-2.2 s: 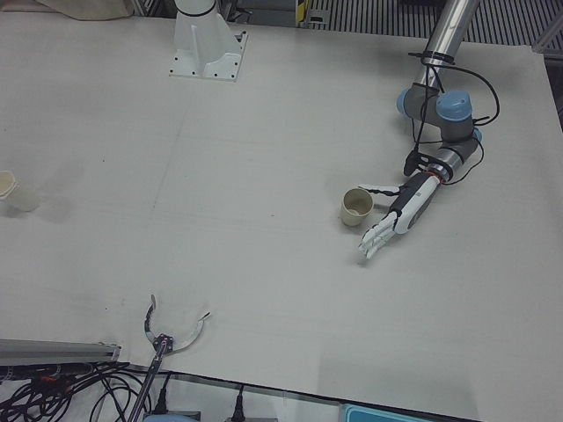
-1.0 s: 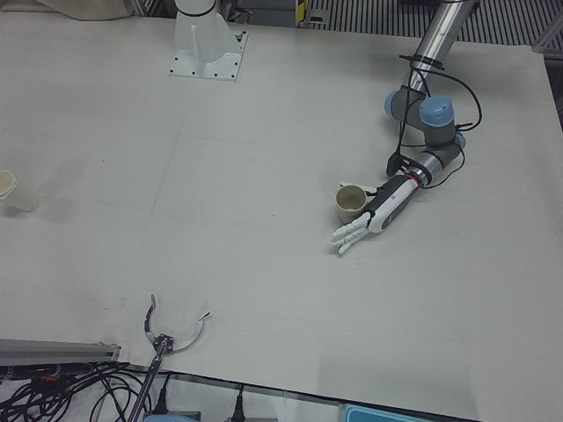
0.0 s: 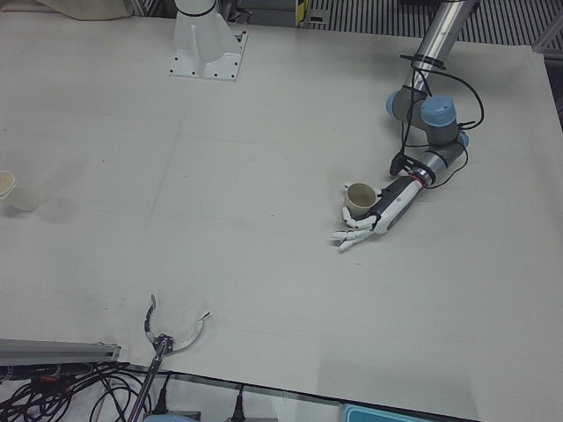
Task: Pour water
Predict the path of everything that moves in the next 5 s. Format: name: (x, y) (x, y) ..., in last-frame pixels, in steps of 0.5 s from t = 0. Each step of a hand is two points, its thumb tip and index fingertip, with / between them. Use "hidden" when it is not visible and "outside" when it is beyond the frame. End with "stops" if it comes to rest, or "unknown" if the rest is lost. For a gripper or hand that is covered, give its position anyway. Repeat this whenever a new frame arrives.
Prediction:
wide beige cup: (359, 200) (368, 191) (373, 183) (370, 179) (370, 177) (376, 178) (378, 178) (379, 178) stops
right robot hand: (345, 185)/(344, 208) (351, 183)/(352, 200) (355, 177)/(356, 193) (353, 162)/(353, 189) (354, 153)/(353, 187) (358, 154)/(358, 188) (361, 155)/(361, 188) (362, 154)/(362, 188) stops

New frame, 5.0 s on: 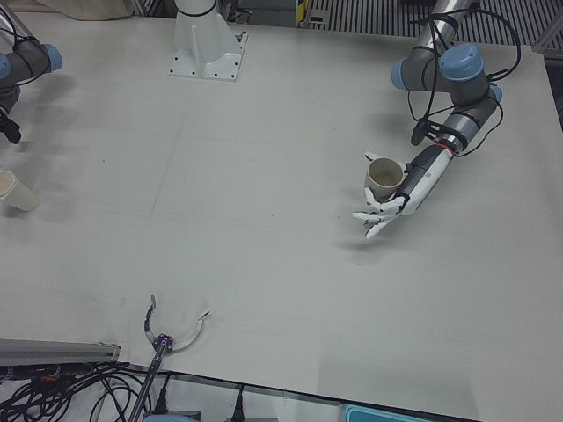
wide beige cup: (384, 178) (385, 180) (386, 181) (387, 182) (388, 183) (388, 183) (387, 183) (386, 183) (381, 181) (376, 179) (348, 175)
tall cream cup: (16, 192) (16, 192) (16, 192) (16, 192) (16, 192) (16, 191) (17, 191) (17, 190) (12, 184) (8, 179) (5, 175)
right robot hand: (366, 154)/(366, 188) (368, 156)/(369, 190) (369, 157)/(370, 191) (370, 157)/(370, 192) (370, 158)/(371, 193) (370, 159)/(371, 193) (369, 160)/(371, 194) (368, 160)/(369, 194) (363, 157)/(364, 191) (359, 155)/(358, 188) (335, 150)/(330, 184)
left robot hand: outside (10, 166)/(0, 215) (14, 168)/(0, 217) (19, 170)/(0, 218) (23, 172)/(0, 219) (27, 173)/(0, 219) (31, 173)/(0, 219) (32, 173)/(0, 217) (27, 170)/(0, 208) (21, 167)/(0, 199) (18, 164)/(0, 193)

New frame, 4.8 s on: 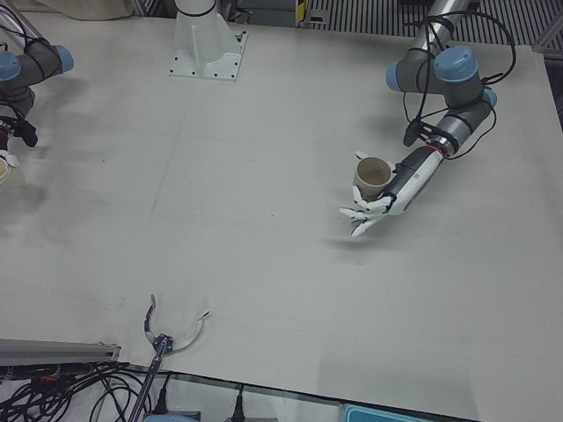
wide beige cup: (372, 178) (294, 170) (217, 161) (168, 141) (136, 127) (131, 123) (137, 131) (148, 146) (225, 176) (304, 206) (378, 235)
tall cream cup: (5, 175) hidden hidden hidden (13, 81) (39, 89) (29, 90) (1, 87) hidden hidden hidden
right robot hand: (355, 153)/(355, 186) (290, 144)/(275, 177) (225, 135)/(197, 167) (183, 116)/(149, 147) (155, 102)/(116, 133) (152, 99)/(112, 129) (157, 107)/(118, 139) (166, 120)/(129, 155) (232, 148)/(207, 186) (300, 176)/(287, 216) (364, 202)/(363, 246)
left robot hand: (18, 164)/(0, 193) outside outside outside (17, 65)/(33, 96) (40, 71)/(55, 114) outside outside outside outside outside

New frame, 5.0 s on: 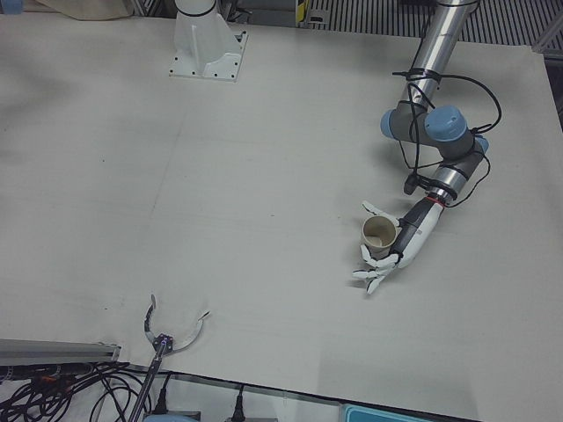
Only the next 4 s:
right robot hand: (363, 202)/(362, 245) (368, 201)/(369, 260) (373, 200)/(375, 274) (385, 196)/(394, 275) (399, 191)/(416, 274) (412, 186)/(437, 272) (416, 184)/(442, 270) stops

